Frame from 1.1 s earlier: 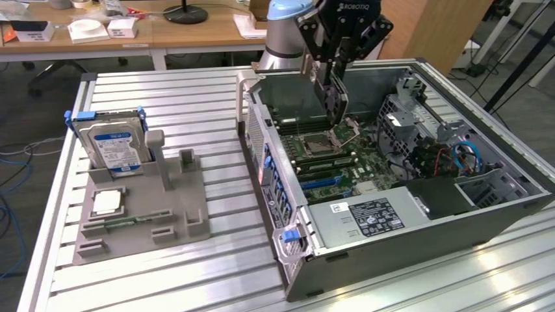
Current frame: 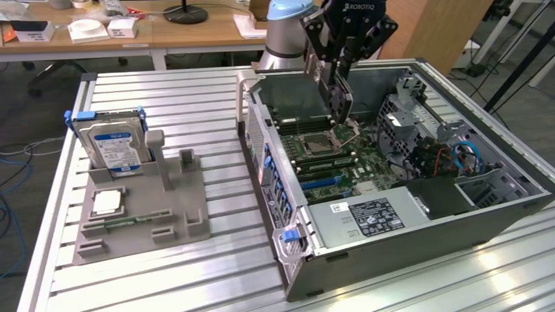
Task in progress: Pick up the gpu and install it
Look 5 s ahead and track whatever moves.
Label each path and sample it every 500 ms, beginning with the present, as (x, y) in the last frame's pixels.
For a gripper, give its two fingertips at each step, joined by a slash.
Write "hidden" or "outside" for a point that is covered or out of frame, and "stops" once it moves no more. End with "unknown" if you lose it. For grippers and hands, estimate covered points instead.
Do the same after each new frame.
graphics card: (332, 90) (334, 90) (336, 90) (338, 89) (340, 89) (342, 89) (344, 89) (346, 89) (349, 88) stops
black Robotiq gripper: (331, 85)/(338, 84) (333, 85)/(340, 84) (335, 84)/(342, 84) (337, 84)/(344, 83) (339, 84)/(346, 83) (341, 84)/(348, 83) (343, 84)/(350, 83) (346, 84)/(352, 83) (348, 84)/(355, 83) stops

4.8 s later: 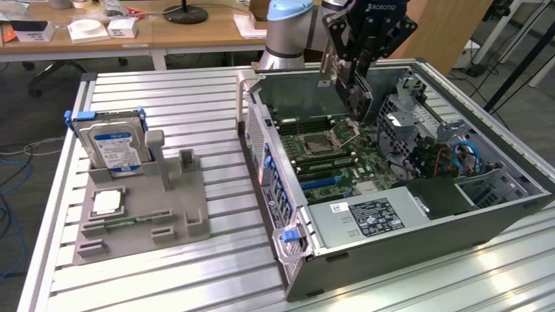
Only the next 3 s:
graphics card: (352, 88) (353, 88) (355, 88) (356, 88) (359, 88) (361, 88) (365, 88)
black Robotiq gripper: (351, 84)/(358, 83) (352, 84)/(359, 83) (354, 84)/(361, 83) (356, 84)/(362, 83) (358, 84)/(365, 83) (360, 84)/(367, 83) (364, 83)/(371, 83)

